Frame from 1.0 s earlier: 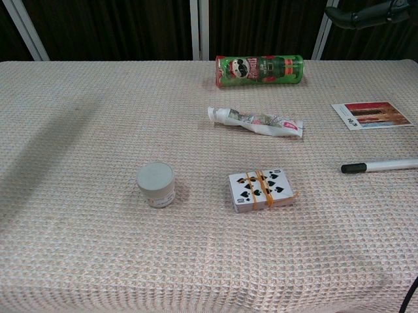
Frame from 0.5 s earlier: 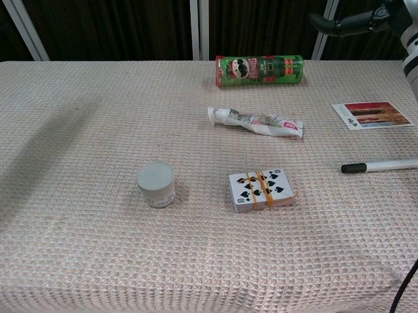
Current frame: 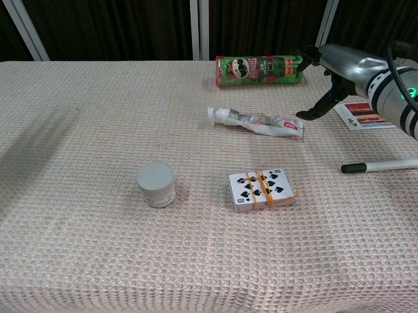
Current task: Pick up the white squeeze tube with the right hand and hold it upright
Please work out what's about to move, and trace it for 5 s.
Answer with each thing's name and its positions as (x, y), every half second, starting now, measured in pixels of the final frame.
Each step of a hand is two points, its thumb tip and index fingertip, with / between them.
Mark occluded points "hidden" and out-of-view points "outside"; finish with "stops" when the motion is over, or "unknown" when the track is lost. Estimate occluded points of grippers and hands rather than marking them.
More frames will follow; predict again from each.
white squeeze tube: (256, 123) (256, 123) (256, 123) (256, 123) (255, 124) (254, 121) (250, 98) (238, 65) (212, 54) (192, 55) (184, 58)
right robot hand: (297, 115)/(298, 70) (265, 129)/(257, 94) (256, 133)/(253, 107) (251, 133)/(250, 113) (250, 132)/(251, 114) (250, 127)/(253, 110) (246, 103)/(250, 86) (231, 71)/(239, 51) (206, 60)/(216, 41) (186, 62)/(194, 43) (177, 63)/(186, 45)
left robot hand: outside outside outside outside outside outside (13, 79)/(9, 60) (53, 20)/(51, 5) (126, 8)/(150, 8) (130, 14)/(157, 4) (133, 10)/(173, 10)

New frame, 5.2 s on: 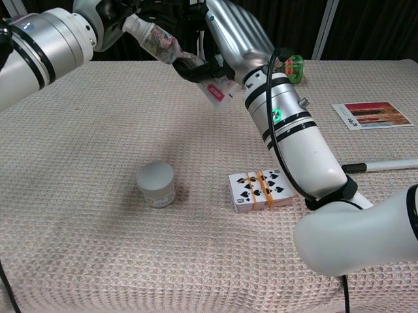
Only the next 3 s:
white squeeze tube: (181, 59) (184, 60) (184, 60) (185, 58) (200, 63) (226, 83) (233, 101)
right robot hand: (174, 63)/(183, 46) (170, 64)/(180, 46) (166, 63)/(178, 45) (168, 61)/(179, 43) (184, 65)/(196, 48) (212, 84)/(222, 68) (221, 104)/(226, 87)
left robot hand: (134, 9)/(180, 12) (141, 7)/(184, 10) (144, 3)/(185, 8) (149, 1)/(188, 4) (154, 0)/(191, 3) outside (24, 20)/(20, 0)

